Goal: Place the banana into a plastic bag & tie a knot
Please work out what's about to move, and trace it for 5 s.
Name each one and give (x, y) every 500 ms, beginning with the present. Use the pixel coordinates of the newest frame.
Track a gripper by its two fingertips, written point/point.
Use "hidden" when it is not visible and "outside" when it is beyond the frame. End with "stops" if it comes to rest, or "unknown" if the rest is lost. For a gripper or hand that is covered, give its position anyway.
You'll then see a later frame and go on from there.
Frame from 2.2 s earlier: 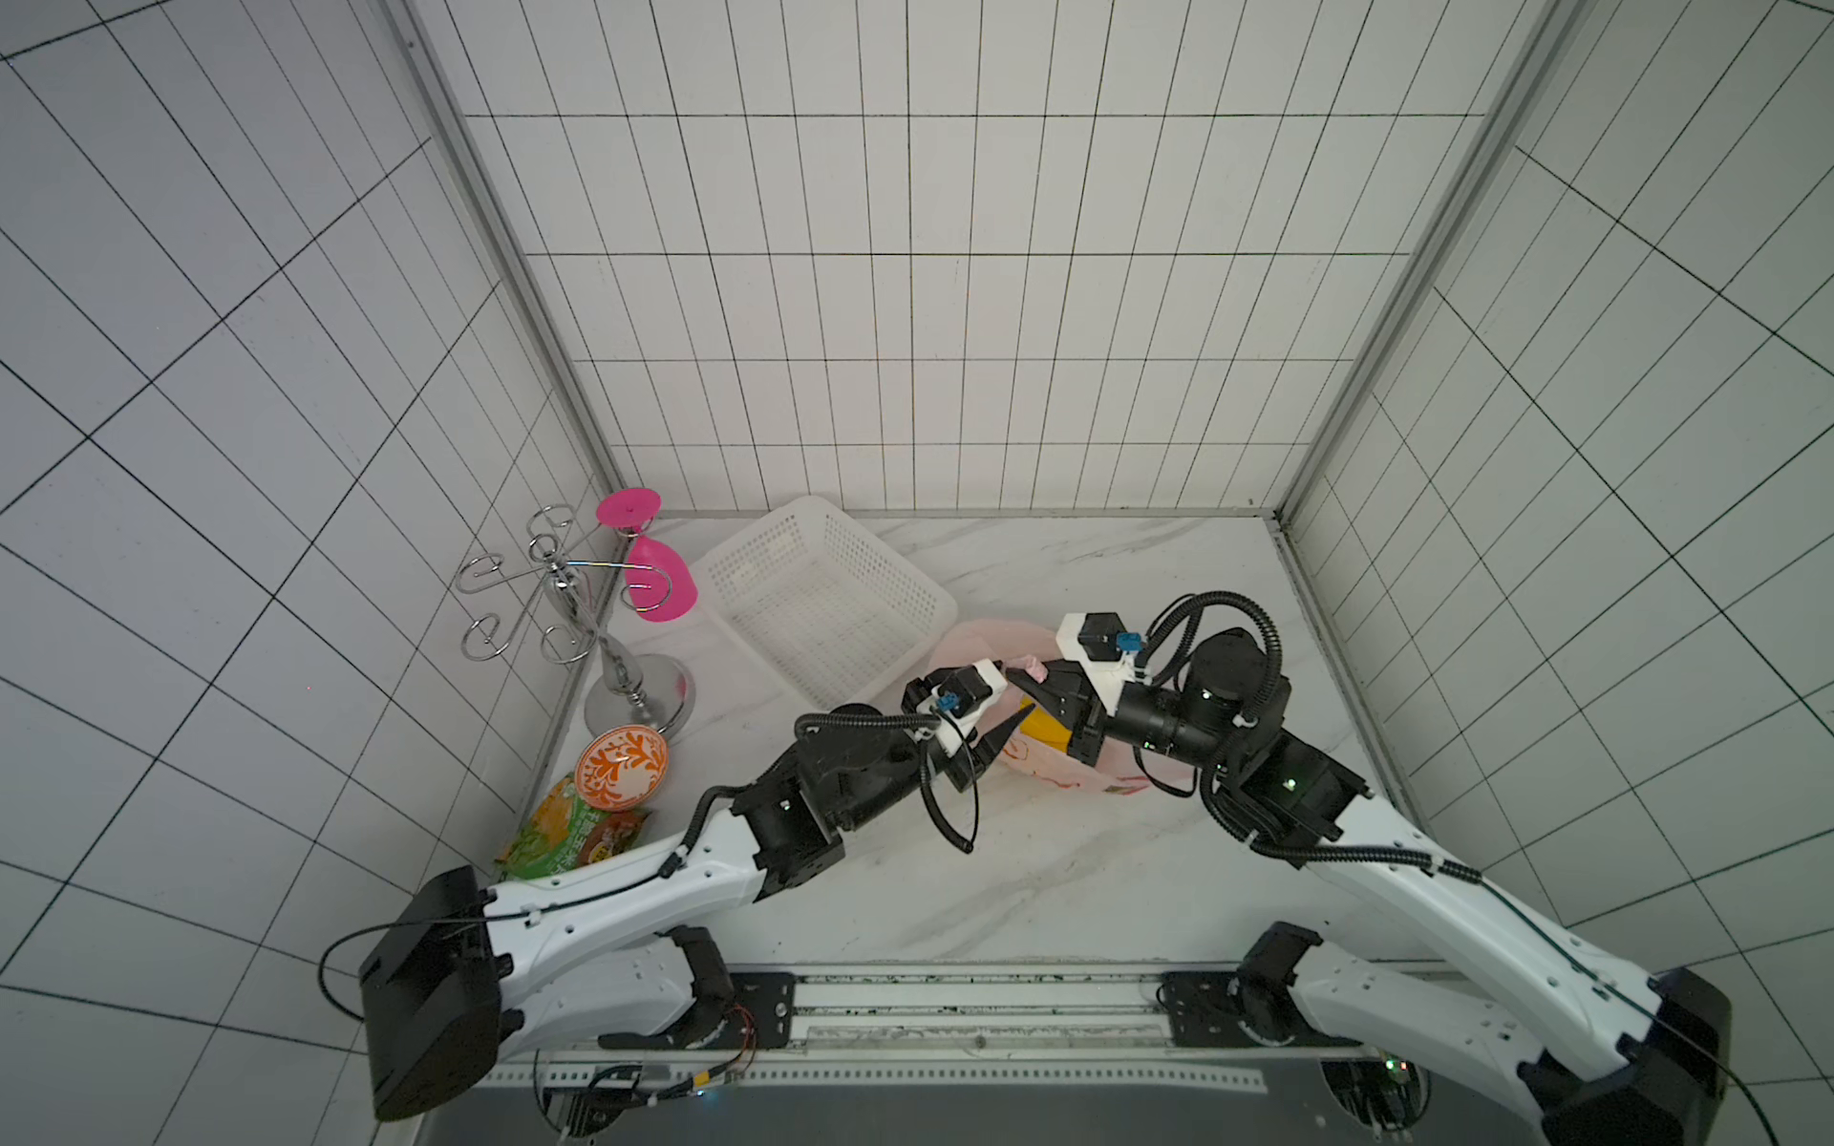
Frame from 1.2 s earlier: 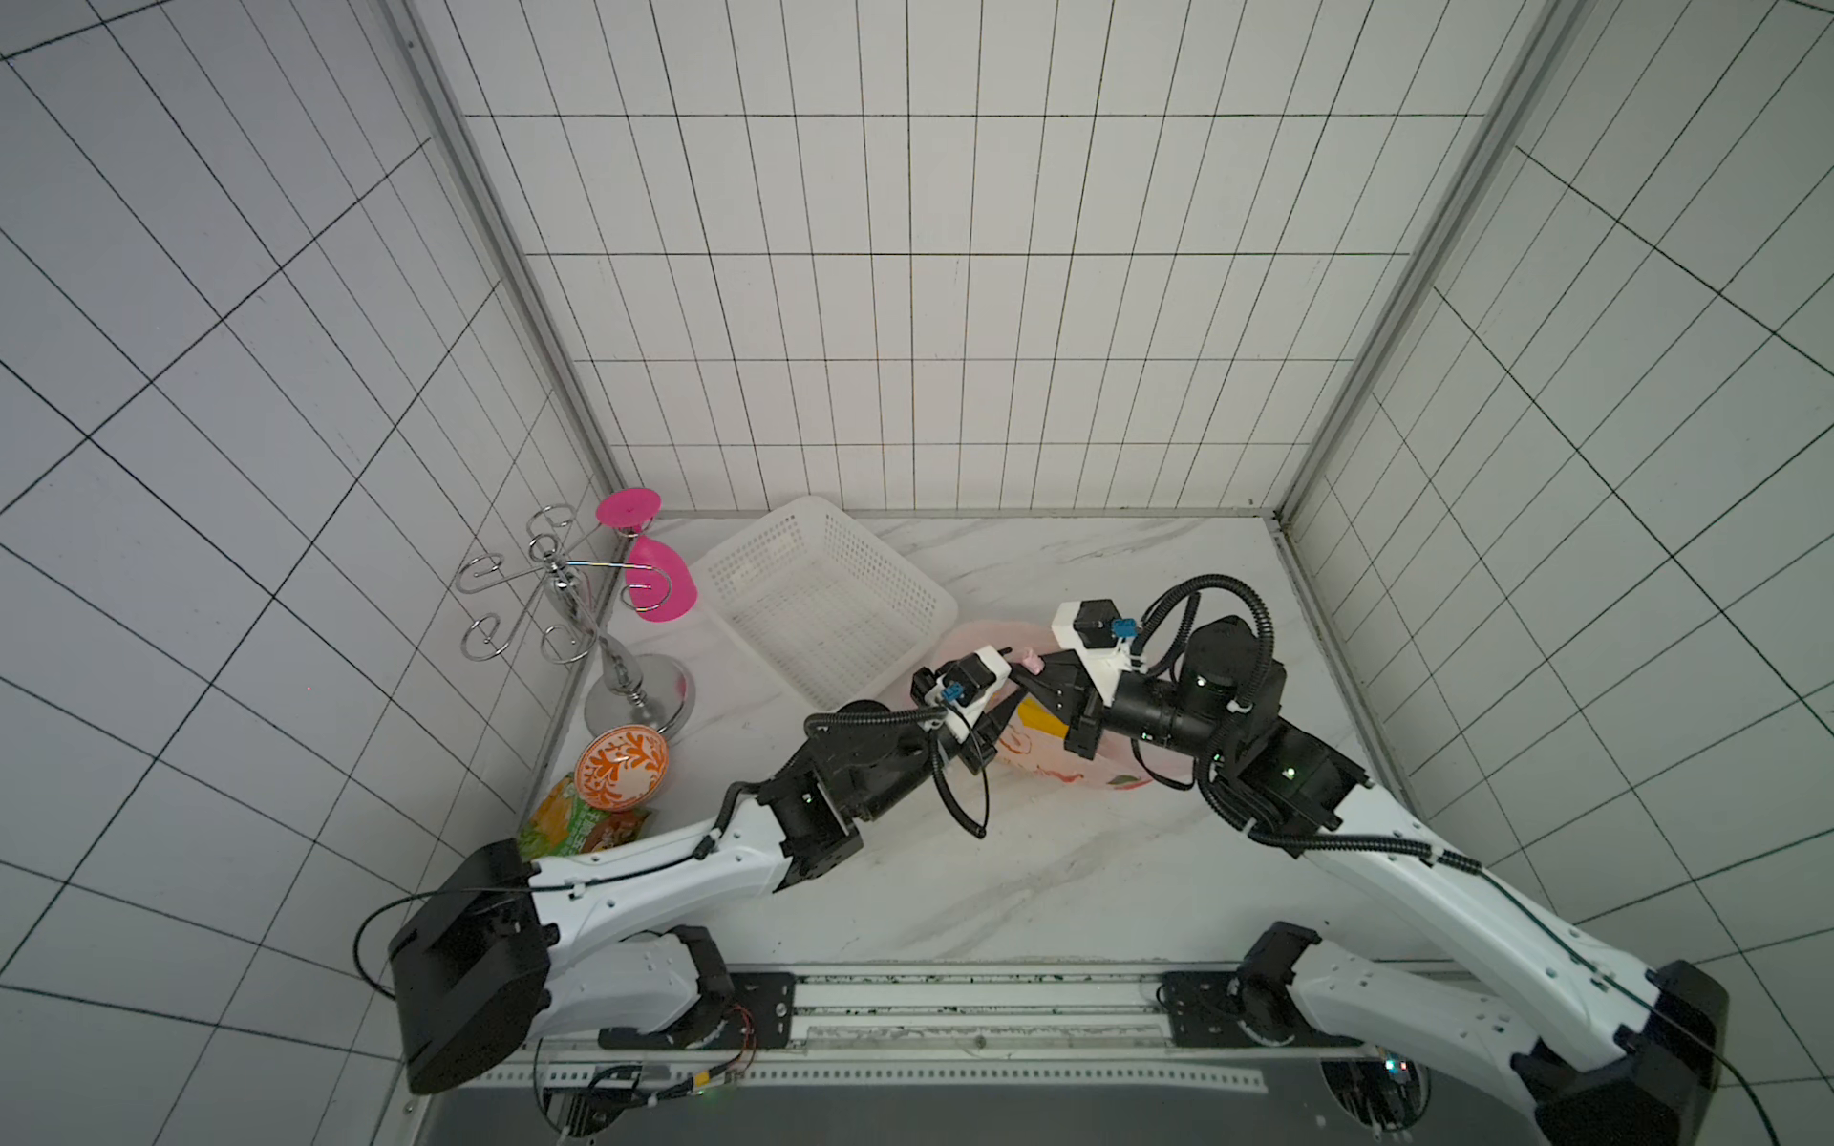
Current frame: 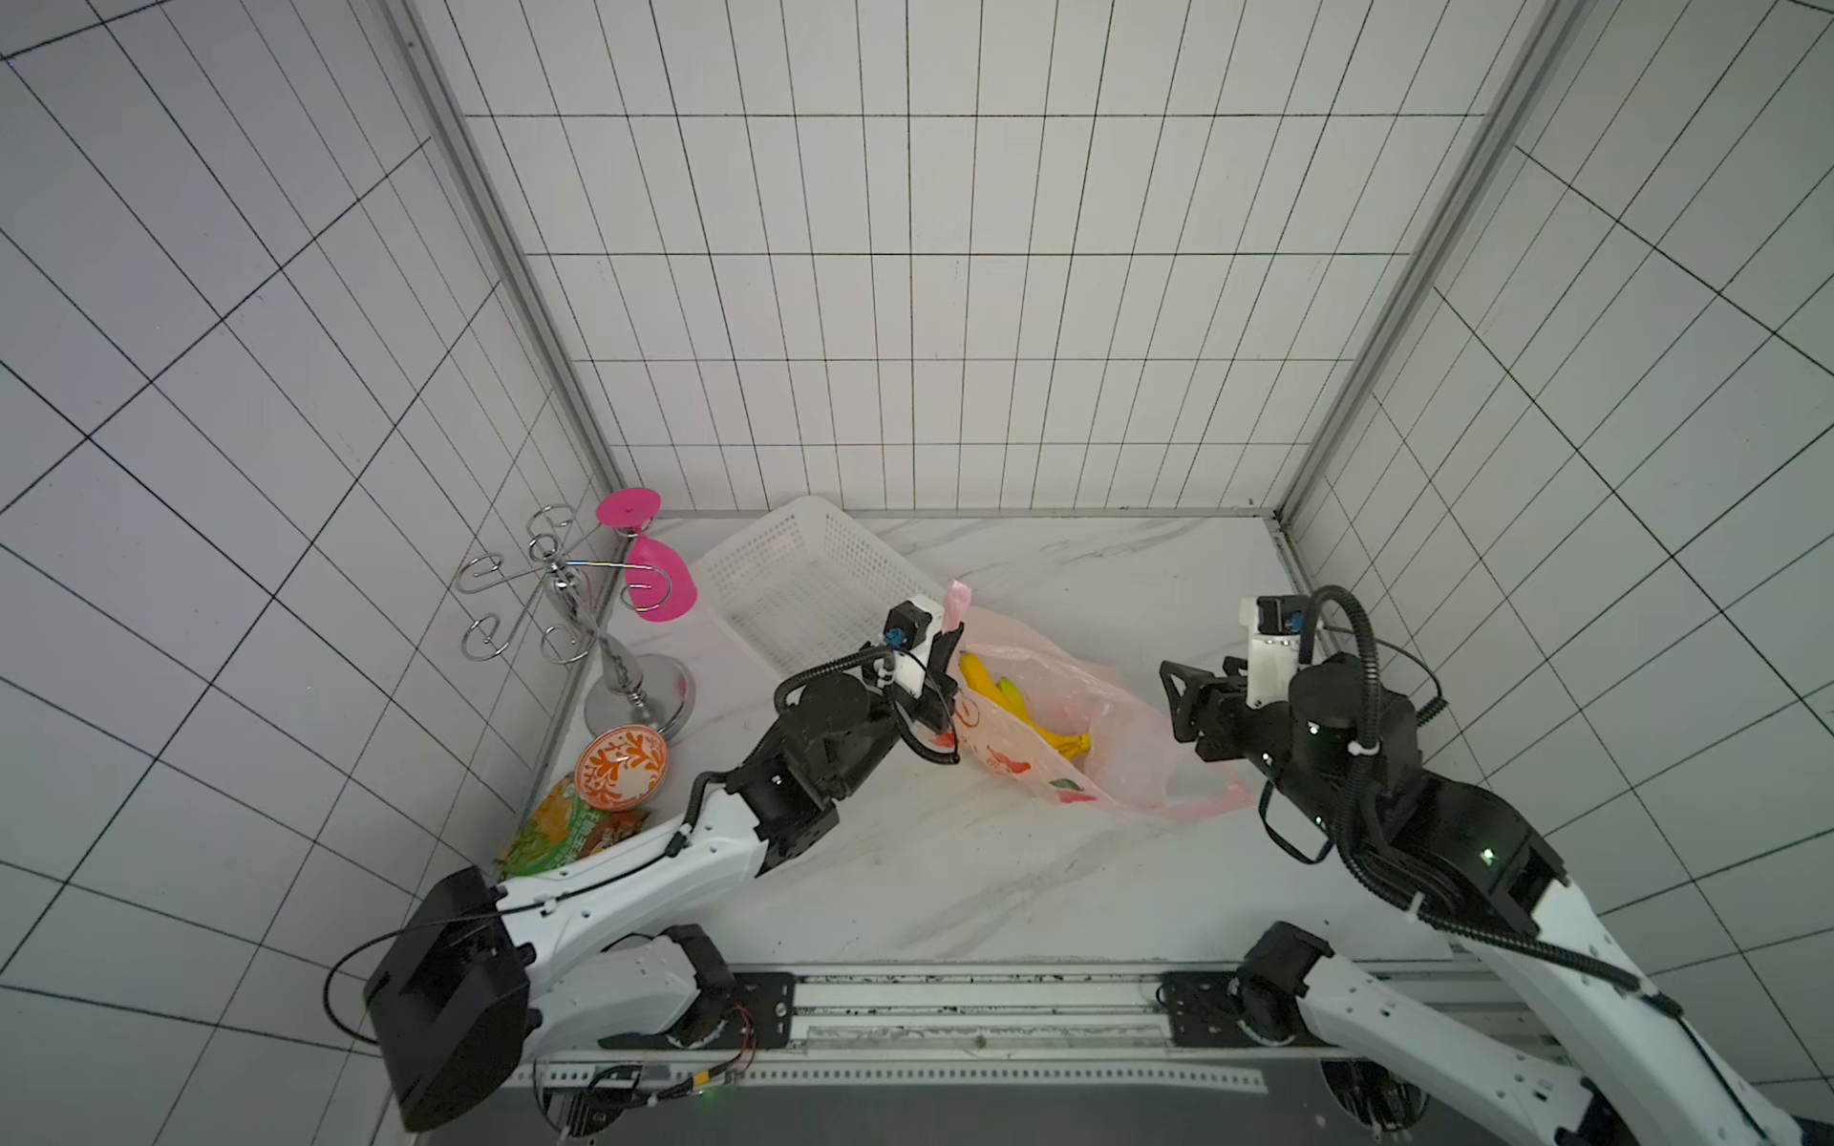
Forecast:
pink plastic bag: (1069, 719) (1069, 719) (1069, 719) (1073, 700) (1056, 711) (1021, 726) (1005, 736) (1008, 752) (1003, 761) (1000, 751) (994, 745)
yellow banana: (1023, 713) (1023, 713) (1023, 713) (1036, 719) (1034, 743) (1040, 753) (1050, 757) (1051, 769) stops
robot's left gripper: (959, 625)/(960, 626) (958, 624)/(960, 624) (954, 621)/(956, 622) (964, 625)/(965, 625) (984, 586)/(985, 586) (1031, 651)/(1031, 652) (1044, 672)/(1045, 673) (1058, 705)/(1058, 707) (1050, 715)/(1056, 727) (1056, 693)/(1064, 705) (1053, 689)/(1059, 698)
robot's right gripper: (1163, 667)/(1222, 663) (1203, 738)/(1266, 749) (1210, 775)/(1242, 781) (1211, 773)/(1212, 773) (1201, 594)/(1203, 593) (1089, 626)/(1090, 625) (1059, 650)/(1060, 649) (1041, 681)/(1043, 679) (1042, 679)/(1043, 678) (1029, 680)/(1030, 679) (1019, 681)/(1020, 680)

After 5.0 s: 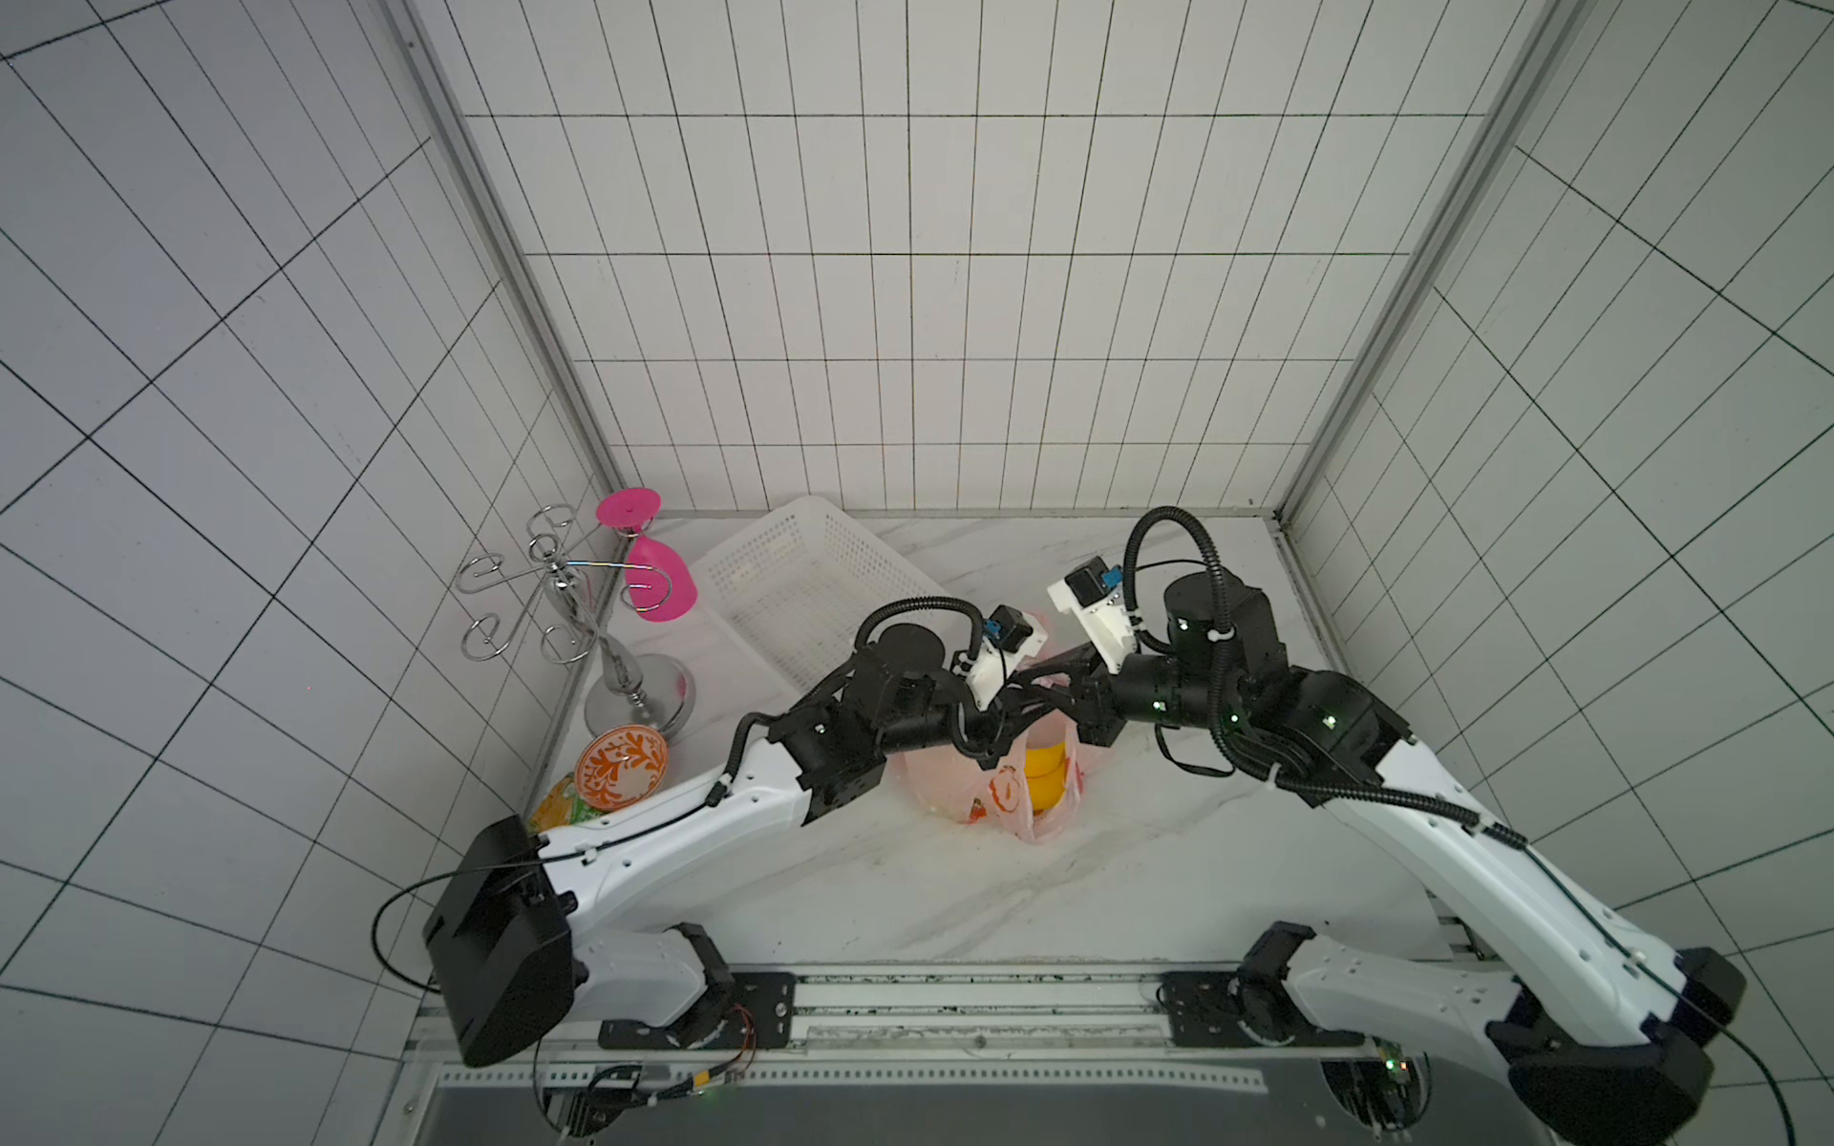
robot's right gripper: (1019, 681)/(1020, 680) (1026, 698)/(1055, 671) (1053, 688)/(1085, 659) (1052, 668)/(1081, 640) (1039, 668)/(1064, 641) (1032, 664)/(1034, 663) (1016, 675)/(1017, 674) (1012, 675)/(1013, 674) (1022, 692)/(1052, 662) (1024, 669)/(1059, 644) (1021, 675)/(1056, 647)

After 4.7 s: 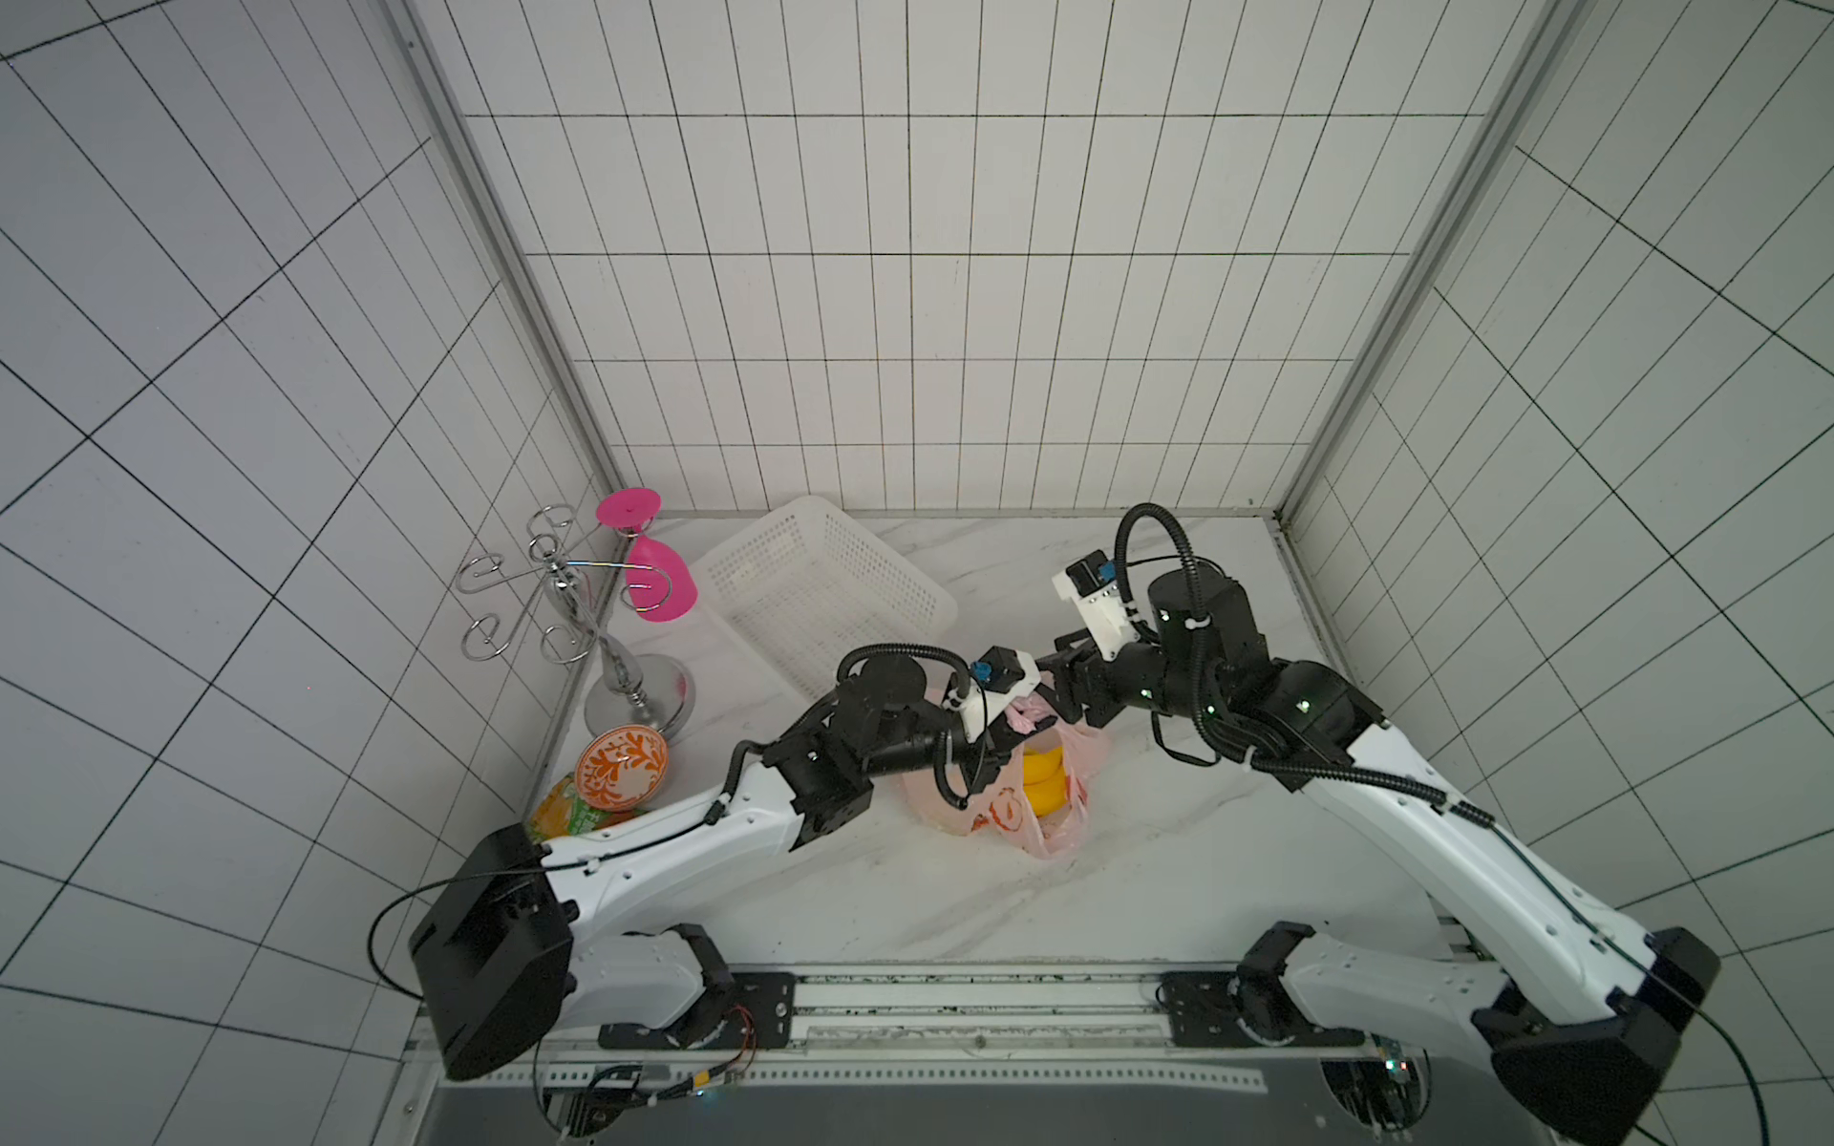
robot's left gripper: (1053, 718)/(1053, 719) (1056, 727)/(1057, 728) (1056, 724)/(1056, 725) (1046, 684)/(1047, 685) (1036, 680)/(1037, 681) (1028, 688)/(1029, 689) (1023, 683)/(1030, 692) (1032, 696)/(1034, 700) (1045, 711)/(1047, 715) (1026, 680)/(1027, 681) (1023, 687)/(1024, 687)
robot's right gripper: (1020, 672)/(1055, 646) (1018, 676)/(1049, 651) (1028, 662)/(1030, 661) (1070, 665)/(1072, 664) (1051, 704)/(1053, 703) (1027, 712)/(1028, 712) (1028, 699)/(1030, 698) (1034, 705)/(1035, 704) (1070, 682)/(1071, 681) (1068, 687)/(1069, 686) (1031, 718)/(1032, 717)

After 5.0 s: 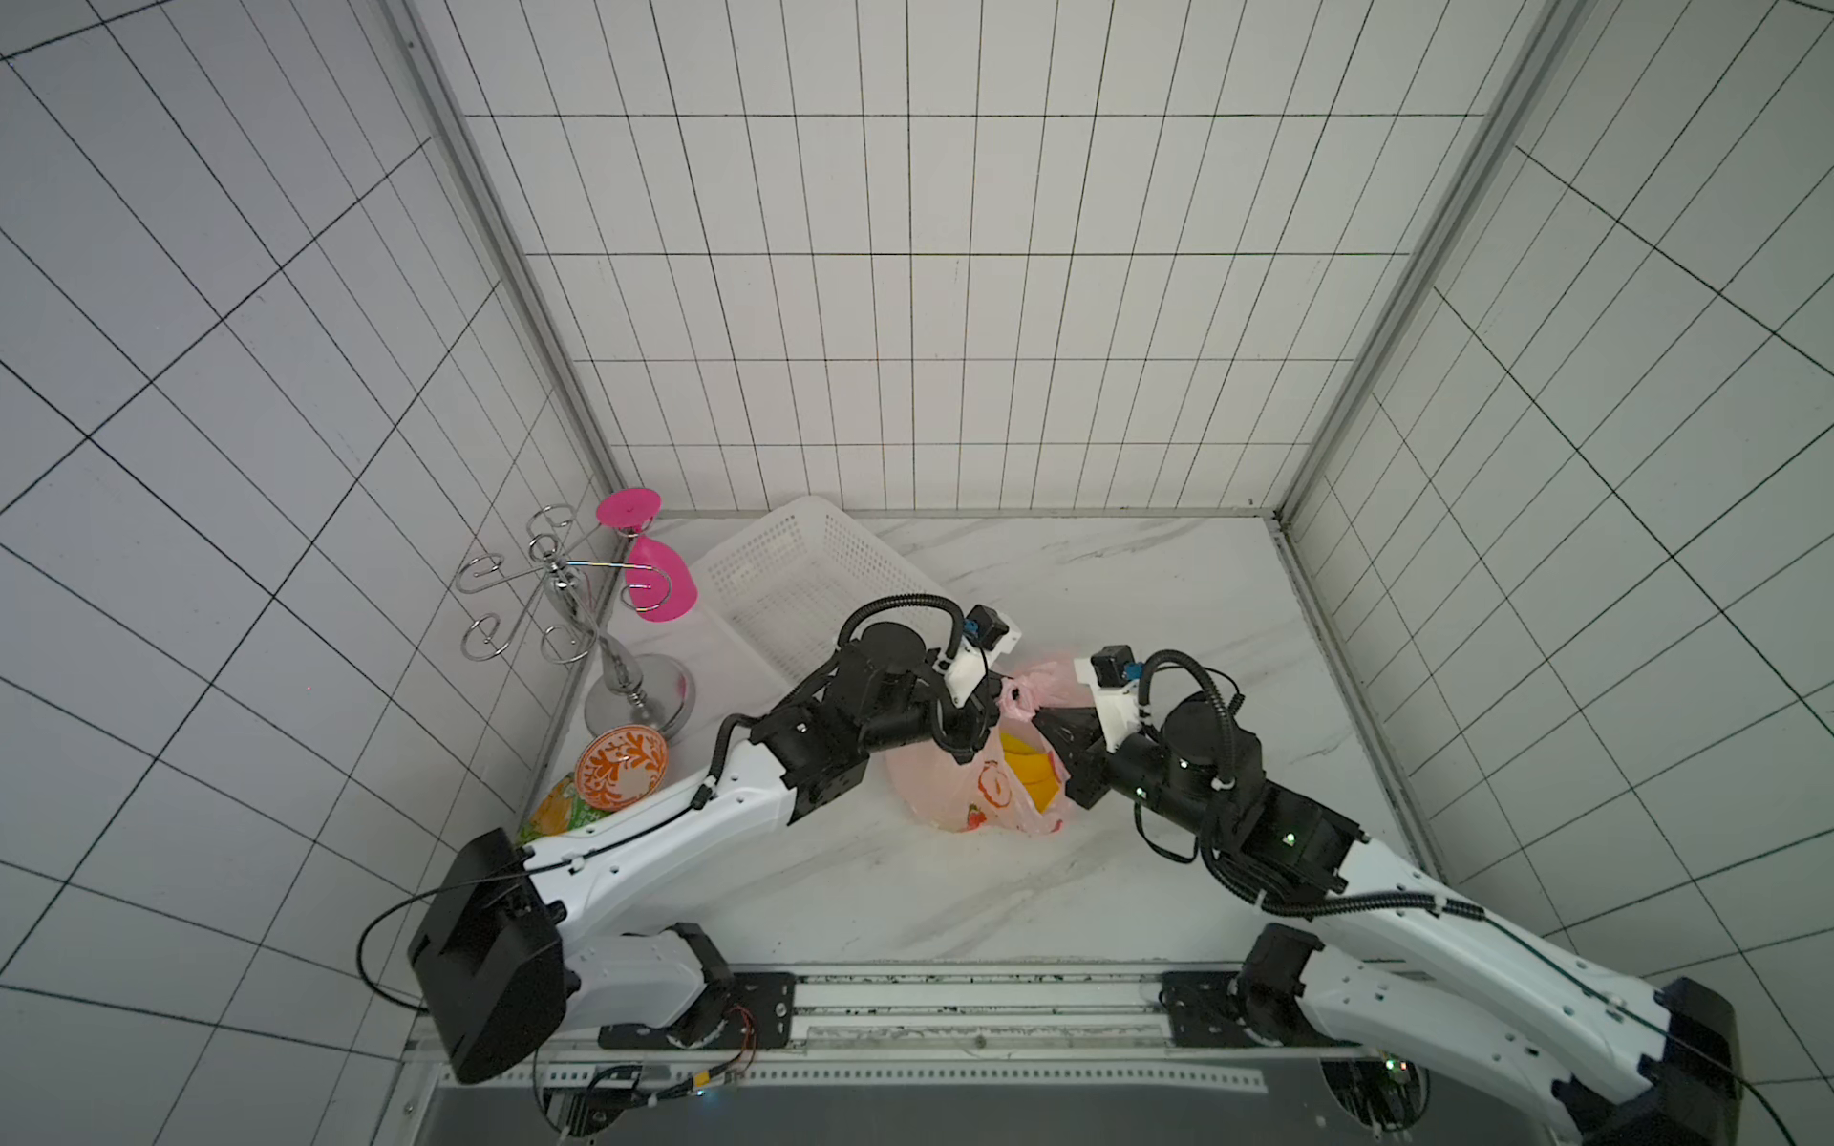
robot's left gripper: (1023, 687)/(1024, 687) (1024, 699)/(1027, 702) (1029, 697)/(1033, 702) (1025, 691)/(1026, 692) (1026, 698)/(1027, 698) (1029, 711)/(1040, 724) (1005, 718)/(1028, 750) (936, 663)/(959, 678) (983, 703)/(1001, 718) (996, 709)/(1015, 726) (998, 708)/(1002, 711)
robot's right gripper: (1031, 718)/(1032, 717) (1014, 711)/(1015, 710) (1031, 683)/(1032, 683) (1024, 712)/(1026, 712) (1006, 707)/(1008, 706) (1009, 690)/(1010, 690) (1005, 708)/(1006, 707) stops

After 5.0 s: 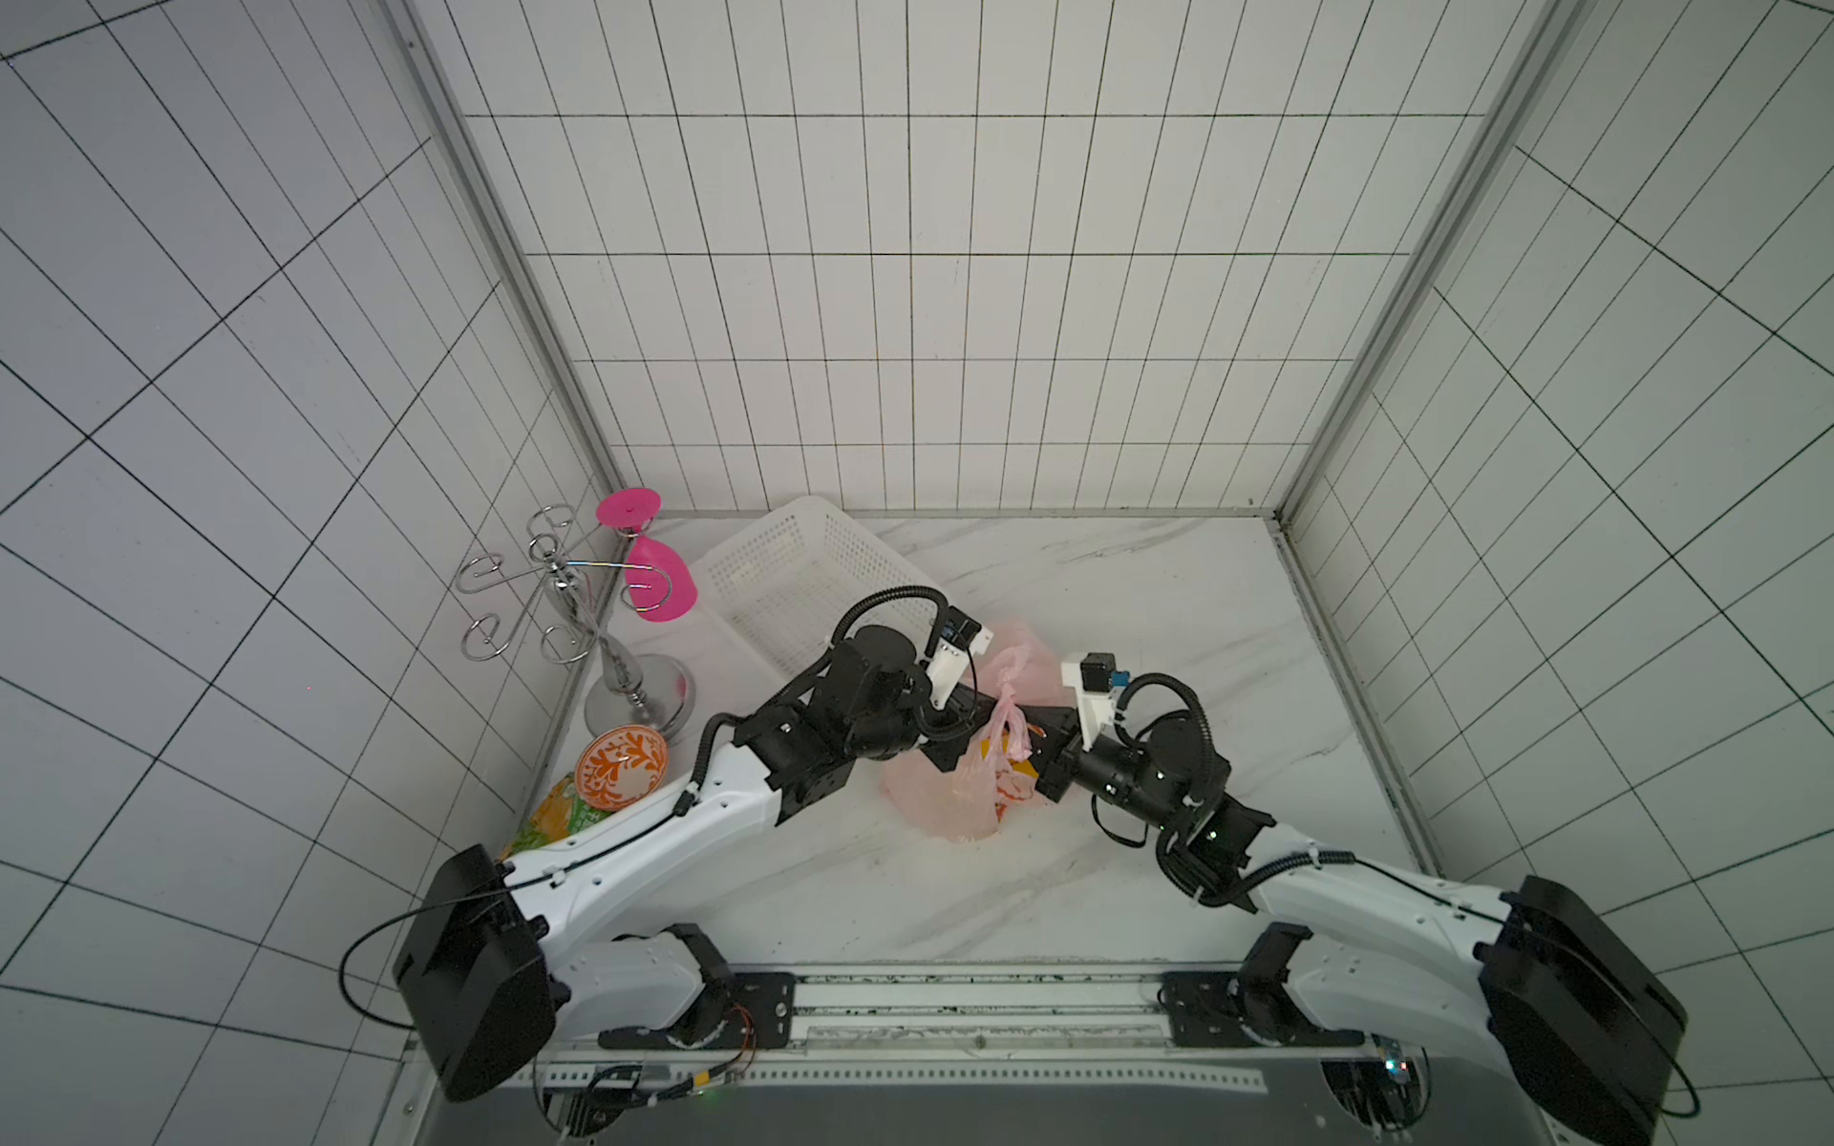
pink plastic bag: (974, 736) (974, 736) (974, 736) (974, 736) (974, 737) (974, 739) (972, 739) (965, 737) (1006, 732) (1026, 726) (1031, 728)
robot's left gripper: (999, 708)/(1001, 710) (998, 709)/(998, 710) (991, 701)/(992, 702) (996, 706)/(997, 706) (996, 707)/(997, 707) (1001, 713)/(1002, 714) (988, 702)/(989, 703) (967, 687)/(968, 688) (922, 650)/(923, 650) (863, 651)/(864, 651) (955, 656)/(983, 674)
robot's right gripper: (995, 712)/(996, 711) (994, 716)/(1002, 708) (1017, 722)/(1035, 700) (996, 770)/(1024, 735) (998, 769)/(1029, 729) (993, 750)/(1014, 723) (1026, 732)/(1027, 731) (1055, 716)/(1056, 715) (1087, 681)/(1089, 680) (1147, 667)/(1149, 667) (1124, 657)/(1126, 657)

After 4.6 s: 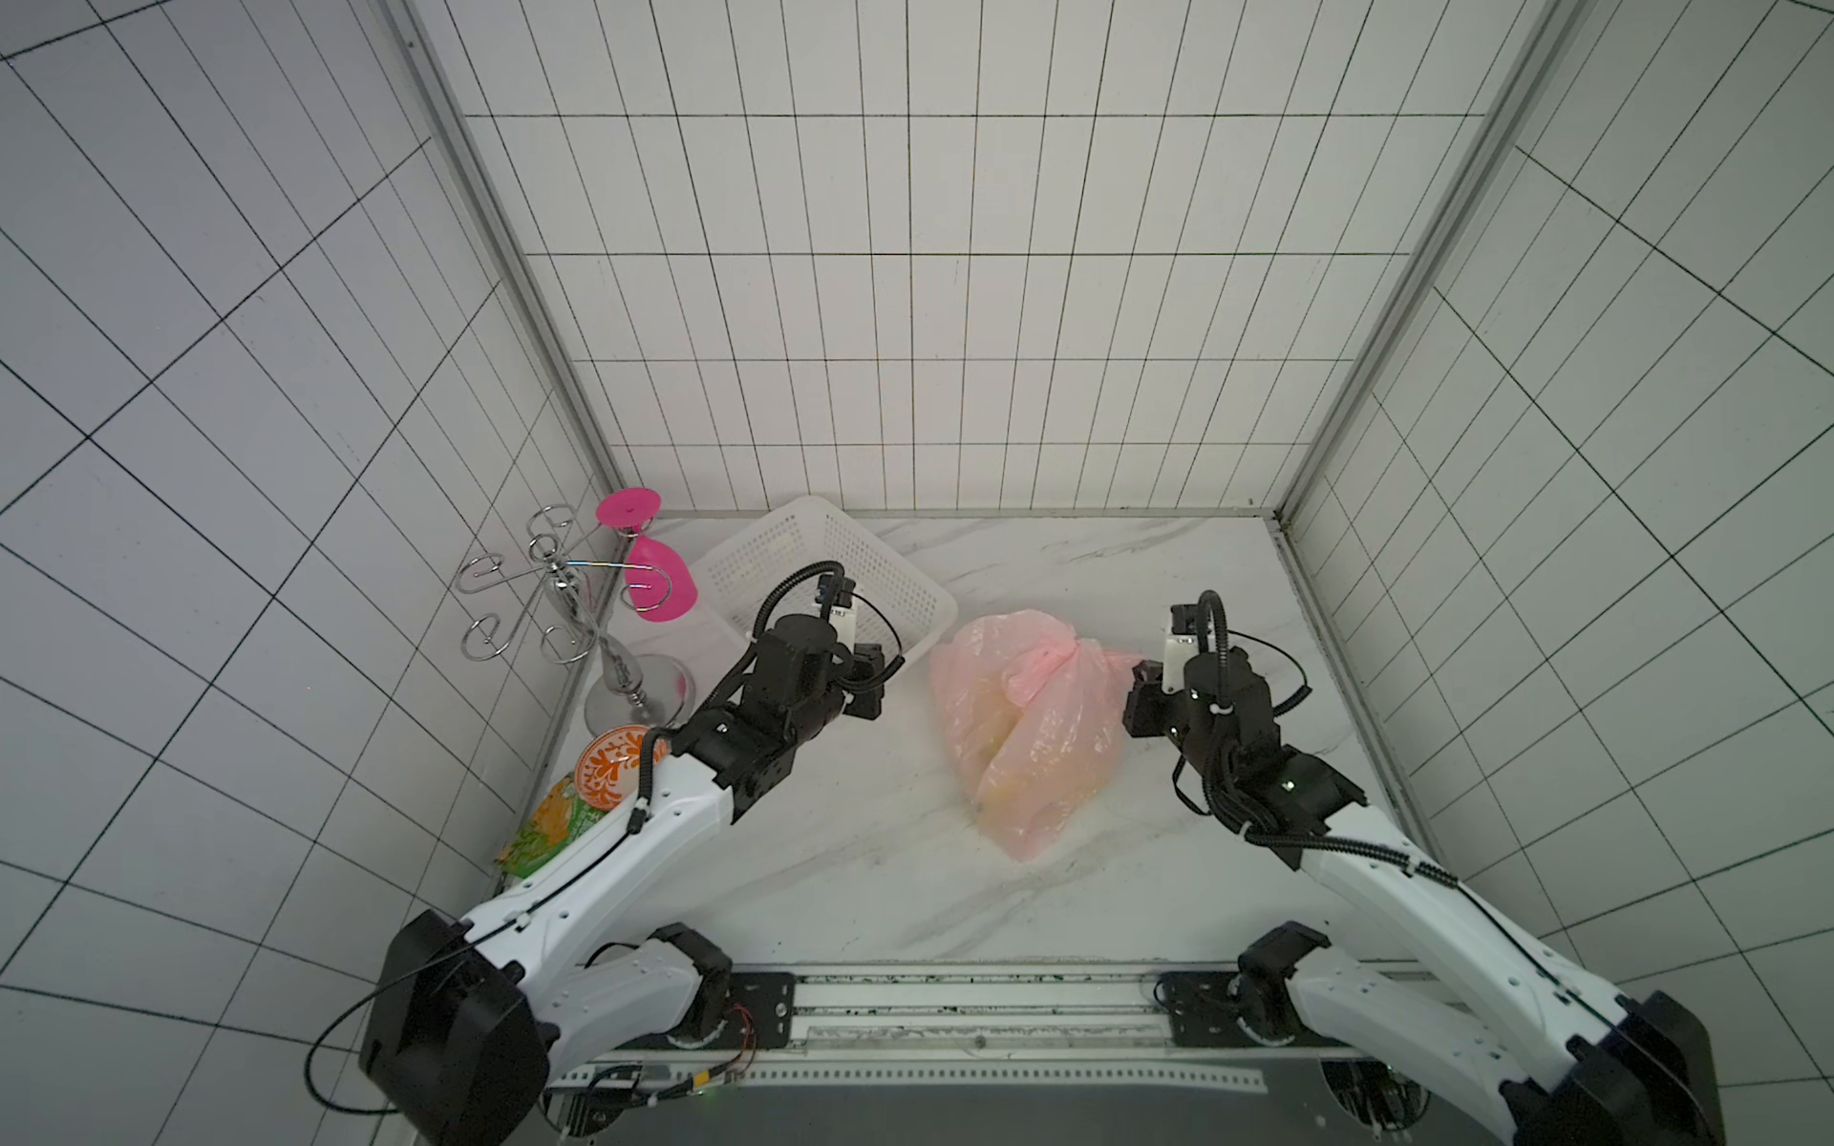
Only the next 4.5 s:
pink plastic bag: (1029, 725) (1031, 728) (1034, 732) (1035, 733) (1035, 724) (1027, 700) (1034, 701) (1044, 698) stops
yellow banana: (1023, 753) (1027, 757) (1030, 761) (1032, 762) (1033, 752) (1041, 733) (1047, 733) stops
robot's left gripper: (878, 651)/(879, 651) (968, 662)/(995, 681) (988, 687)/(1015, 707) (998, 698)/(1007, 704) (963, 676)/(964, 677) (884, 675)/(885, 675) (863, 664)/(895, 666) (709, 673)/(781, 653) (691, 669)/(763, 657) (716, 653)/(786, 651)
robot's right gripper: (1137, 664)/(1139, 664) (1123, 657)/(1125, 657) (1120, 658)/(1121, 658) (1118, 658)/(1120, 658) (1136, 660)/(1138, 660) (1130, 655)/(1132, 655) (1128, 644)/(1168, 647) (1215, 614)/(1288, 642) (1202, 659)/(1275, 678) (1202, 651)/(1274, 667)

